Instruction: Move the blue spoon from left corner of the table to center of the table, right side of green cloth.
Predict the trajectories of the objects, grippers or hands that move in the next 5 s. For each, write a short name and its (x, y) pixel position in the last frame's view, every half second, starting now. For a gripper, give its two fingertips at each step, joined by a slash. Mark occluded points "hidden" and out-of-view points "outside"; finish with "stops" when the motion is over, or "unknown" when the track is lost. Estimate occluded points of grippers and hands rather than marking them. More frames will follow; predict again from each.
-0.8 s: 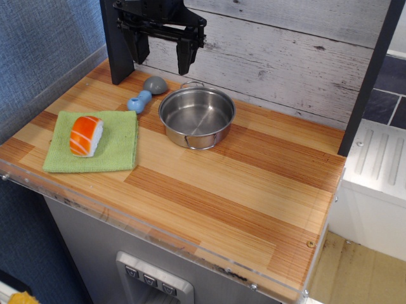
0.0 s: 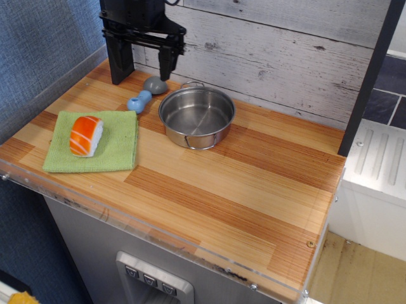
blue-handled spoon with grey bowl: (147, 94) (147, 94) (147, 94) (145, 93) (142, 92) (140, 75) (138, 48) (142, 57) (152, 122) (157, 166) (161, 181)
black robot gripper: (122, 69)/(165, 80) (116, 76)/(157, 86) (110, 84)/(148, 93) (114, 95)/(150, 103) (125, 106)/(145, 111) (123, 89)/(144, 93) (121, 62)/(143, 66) (122, 74)/(148, 79) (129, 140)/(154, 148) (133, 184)/(157, 193) (139, 197)/(162, 206)

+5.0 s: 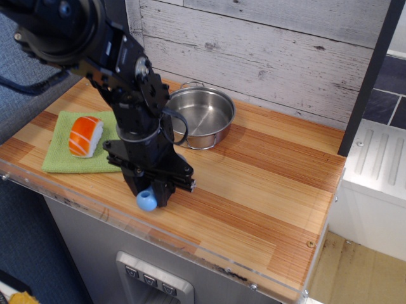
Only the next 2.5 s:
blue-handled spoon with grey bowl: (161, 181) (151, 183) stops
black robot gripper: (139, 197)/(162, 206) (126, 197)/(154, 206) (119, 188)/(164, 199) (119, 138)/(168, 148) (114, 116)/(166, 125) (111, 110)/(164, 118)

